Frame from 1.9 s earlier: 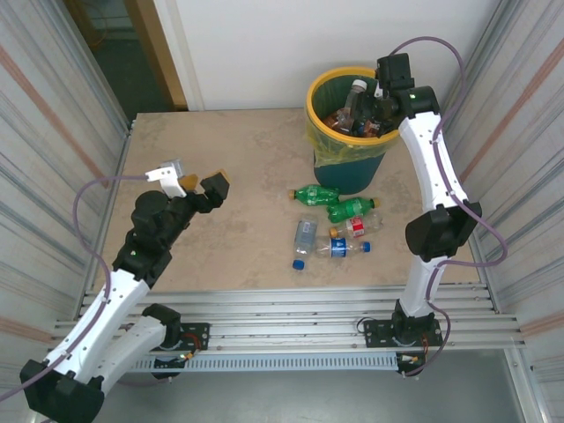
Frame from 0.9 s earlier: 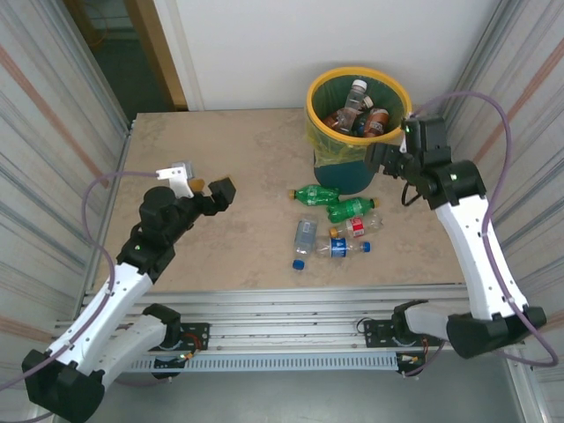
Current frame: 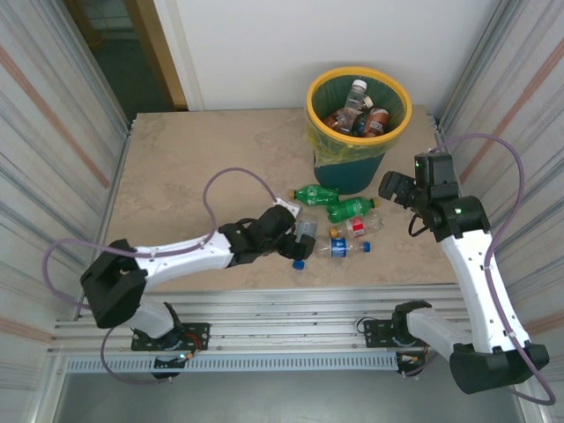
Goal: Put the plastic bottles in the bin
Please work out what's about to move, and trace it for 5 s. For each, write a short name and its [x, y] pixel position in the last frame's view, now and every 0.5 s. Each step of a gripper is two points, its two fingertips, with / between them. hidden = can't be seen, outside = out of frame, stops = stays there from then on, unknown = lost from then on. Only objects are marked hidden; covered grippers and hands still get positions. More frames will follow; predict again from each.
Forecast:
clear bottle with pale blue label and blue cap: [304, 241] [304, 241] [302, 239] [296, 234] [287, 229] [279, 224] [266, 213] [260, 210] [254, 206] stops
robot's left gripper: [281, 230]/[309, 242] [288, 230]/[314, 242] [289, 233]/[313, 245] [282, 232]/[303, 240] [280, 233]/[296, 239] [274, 227]/[289, 232] [261, 213]/[276, 216] [254, 206]/[268, 210] [250, 204]/[264, 209] [251, 202]/[265, 209] [256, 201]/[269, 210]
robot's right gripper: [391, 184]/[426, 196] [395, 185]/[430, 198] [395, 185]/[429, 197] [394, 183]/[428, 196] [389, 182]/[423, 194] [383, 181]/[415, 193] [377, 179]/[408, 190] [371, 175]/[401, 187] [355, 174]/[384, 183] [295, 178]/[321, 178] [254, 188]/[278, 184]

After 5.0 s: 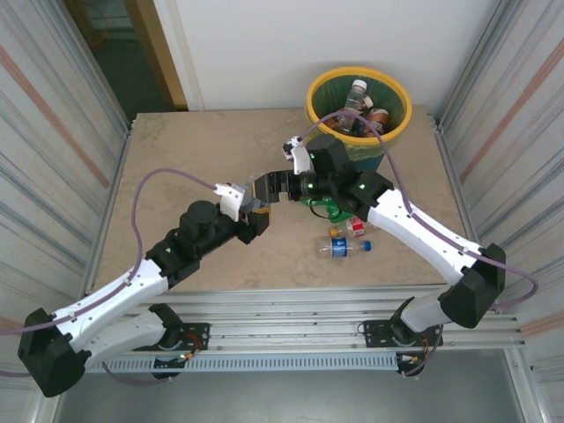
clear bottle with pale blue label and blue cap: [254, 205] [253, 205] [271, 177] [294, 144] [348, 103] [372, 105] [368, 117] [364, 119] stops
robot's left gripper: [256, 201]/[269, 210] [255, 201]/[271, 211] [242, 197]/[267, 218] [207, 202]/[235, 222] [205, 207]/[235, 223] [204, 209]/[234, 223] [204, 209]/[234, 222] [203, 208]/[234, 222] [202, 209]/[232, 221] [207, 210]/[238, 220] [202, 209]/[234, 215]
robot's right gripper: [255, 188]/[278, 184] [251, 191]/[262, 189] [271, 174]/[282, 173] [295, 131]/[308, 131] [361, 87]/[374, 90] [378, 86]/[390, 93] [374, 105]/[390, 113] [372, 92]/[399, 99] [367, 112]/[403, 119] [371, 185]/[405, 196] [350, 241]/[380, 256]

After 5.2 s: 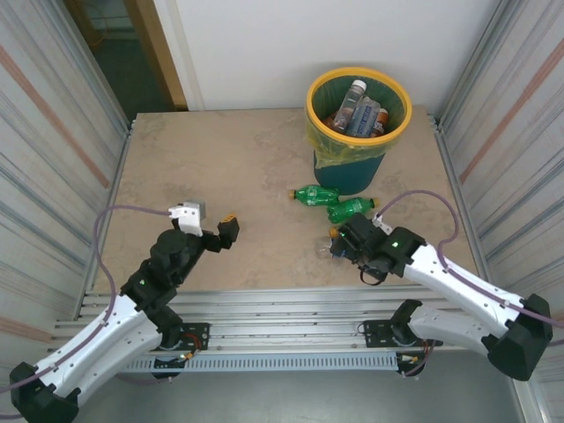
clear Pepsi bottle with blue label: [342, 248] [342, 248] [343, 249] [345, 250] [349, 252] [373, 232] [396, 212] [385, 179] [364, 142] [344, 106] [332, 107]
robot's left gripper: [202, 209]/[233, 215] [200, 211]/[231, 217] [201, 212]/[232, 217] [202, 214]/[233, 219] [203, 214]/[233, 218] [203, 214]/[233, 218] [203, 213]/[233, 217] [206, 215]/[235, 218] stops
robot's right gripper: [340, 248]/[370, 264] [328, 243]/[356, 260] [324, 235]/[349, 254] [331, 238]/[356, 258] [337, 249]/[355, 263] [346, 247]/[358, 257] [383, 215]/[396, 225] [391, 138]/[407, 143] [360, 93]/[376, 92] [340, 103]/[355, 100] [322, 110]/[344, 103]

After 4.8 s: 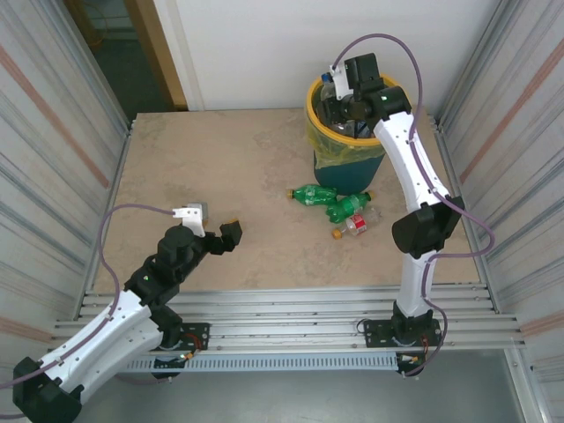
clear bottle with red label and yellow cap: [358, 224] [358, 224] [358, 224] [358, 224] [358, 224] [358, 224] [358, 224] [358, 224] [365, 226] [368, 226] [385, 210]
robot's right gripper: [325, 112]/[344, 106] [325, 109]/[342, 103] [330, 103]/[350, 98] [355, 133]/[378, 132] [373, 193]/[395, 200] [367, 227]/[392, 247] [355, 223]/[379, 242] [355, 217]/[376, 233] [357, 221]/[374, 234] [358, 224]/[372, 235] [372, 212]/[387, 222]

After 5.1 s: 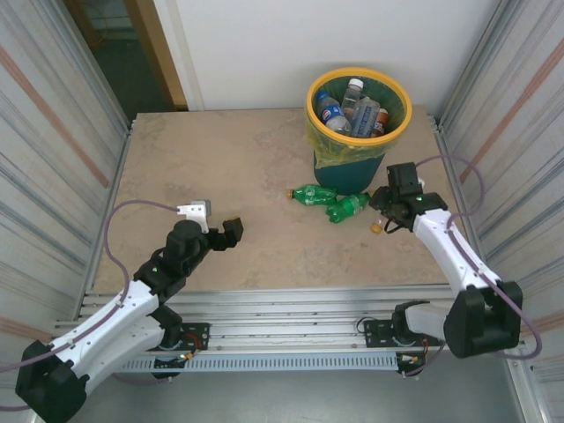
clear bottle with red label and yellow cap: [388, 206] [412, 138] [404, 97] [396, 93] [390, 107] [386, 113] stops
robot's right gripper: [379, 201]/[395, 211] [404, 136]/[424, 144] [393, 96]/[414, 99] [383, 90]/[403, 92] [378, 94]/[404, 96] [381, 92]/[395, 92] [379, 97]/[391, 97] [373, 89]/[399, 87] [379, 135]/[413, 140] [382, 196]/[413, 211] [364, 217]/[392, 234]

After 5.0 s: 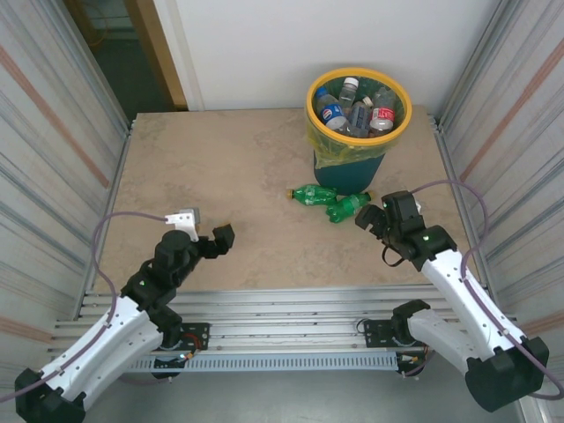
green bottle with yellow cap: [349, 206] [349, 206] [349, 206] [349, 206] [351, 207] [356, 210] [362, 213] [369, 216] [387, 203] [409, 186] [401, 153]
robot's right gripper: [365, 217]/[392, 234] [347, 219]/[373, 235] [335, 218]/[361, 233] [336, 201]/[360, 218] [342, 199]/[365, 216] [346, 204]/[365, 217] [347, 210]/[362, 220] [357, 216]/[371, 225] [386, 197]/[402, 206] [400, 184]/[418, 191] [394, 154]/[414, 160]

